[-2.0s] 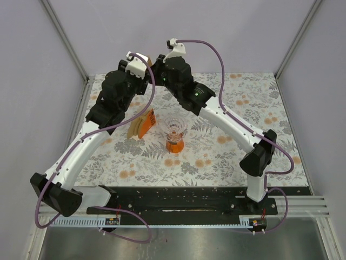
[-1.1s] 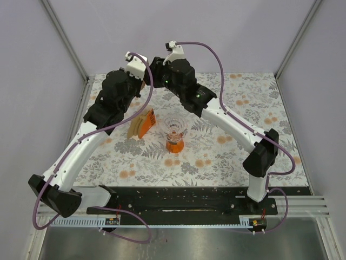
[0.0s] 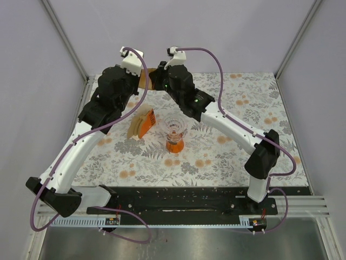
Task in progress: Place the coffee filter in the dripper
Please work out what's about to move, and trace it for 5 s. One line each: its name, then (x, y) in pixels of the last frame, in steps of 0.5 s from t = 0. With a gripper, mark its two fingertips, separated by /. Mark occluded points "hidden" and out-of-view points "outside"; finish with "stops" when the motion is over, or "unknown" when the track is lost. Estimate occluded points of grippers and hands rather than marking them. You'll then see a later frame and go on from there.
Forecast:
brown paper coffee filter: (146, 79) (145, 80) (146, 81) (146, 82) (143, 91) (142, 102) (143, 109) (151, 110) (164, 111) (172, 112) (173, 114)
robot's left gripper: (133, 74)/(133, 74) (135, 76)/(135, 76) (138, 78)/(138, 78) (134, 76)/(134, 76) (135, 86)/(135, 86) (138, 99)/(138, 99) (139, 105)/(139, 105) (150, 104)/(150, 104) (166, 111)/(166, 111) (167, 112)/(167, 112) (167, 114)/(167, 114)
robot's right gripper: (151, 74)/(151, 74) (146, 74)/(154, 72) (146, 75)/(149, 74) (149, 75)/(155, 74) (158, 102)/(166, 85) (147, 130)/(142, 111) (149, 116)/(146, 109) (160, 118)/(160, 118) (173, 127)/(173, 127) (177, 133)/(176, 125) (176, 139)/(174, 126)

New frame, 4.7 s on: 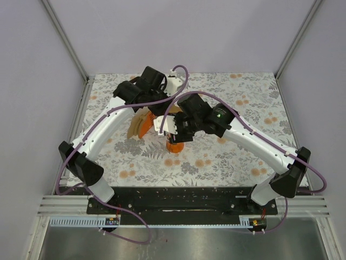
brown paper coffee filter: (172, 113) (173, 115) (172, 119) (173, 119) (173, 120) stops
robot's left gripper: (167, 113)/(167, 113) (168, 115)/(168, 115) (168, 114)/(172, 119) (162, 109)/(173, 121) (148, 99)/(163, 111) (132, 101)/(149, 107) (144, 112)/(157, 113) (151, 118)/(161, 118) (157, 119)/(164, 119) (160, 119)/(164, 119) (161, 120)/(163, 120)
robot's right gripper: (177, 138)/(175, 124) (175, 142)/(174, 128) (172, 137)/(174, 124) (173, 127)/(180, 113) (176, 117)/(176, 117) (171, 123)/(171, 123) (172, 130)/(172, 130) (171, 130)/(171, 130) (172, 131)/(172, 131) (171, 131)/(172, 129) (166, 126)/(170, 121)

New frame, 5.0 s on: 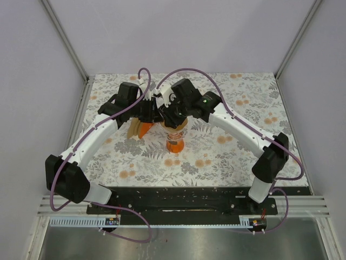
robot's left gripper: (161, 120)/(163, 120) (160, 119)/(162, 119) (160, 119)/(163, 119) (161, 119)/(163, 119) (160, 119)/(162, 119) (158, 118)/(164, 119) (158, 116)/(164, 117) (156, 115)/(164, 117) (155, 113)/(165, 115) (152, 112)/(162, 114) (155, 114)/(162, 115)
robot's right gripper: (166, 126)/(170, 120) (168, 119)/(181, 106) (170, 117)/(185, 109) (175, 120)/(179, 117) (174, 115)/(175, 114) (172, 121)/(179, 115) (170, 123)/(182, 112) (171, 118)/(183, 105) (176, 110)/(177, 109) (173, 124)/(173, 124) (173, 128)/(173, 128)

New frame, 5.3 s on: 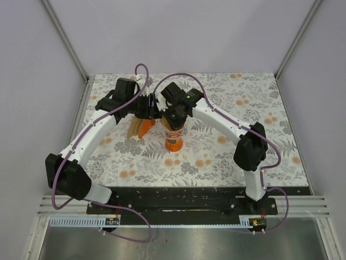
robot's left gripper: (155, 116)/(162, 117) (156, 118)/(163, 118) (157, 119)/(164, 119) (162, 118)/(163, 118) (163, 118)/(163, 118) (162, 118)/(162, 118) stops
robot's right gripper: (173, 129)/(173, 129) (172, 129)/(172, 129) (173, 129)/(173, 129) (173, 129)/(173, 129) (173, 128)/(173, 128) (172, 125)/(173, 123) (171, 122)/(174, 119) (169, 118)/(175, 111) (176, 117)/(187, 109) (178, 119)/(182, 116) (178, 119)/(182, 116)

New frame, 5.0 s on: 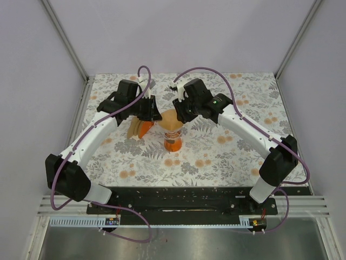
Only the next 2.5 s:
robot's left gripper: (159, 118)/(162, 118) (157, 117)/(164, 118) (152, 111)/(166, 113) (121, 91)/(139, 92) (95, 111)/(112, 107) (95, 126)/(111, 121)
robot's right gripper: (178, 119)/(182, 116) (175, 121)/(184, 115) (171, 119)/(185, 109) (197, 92)/(215, 85) (236, 104)/(253, 107) (240, 115)/(256, 119)

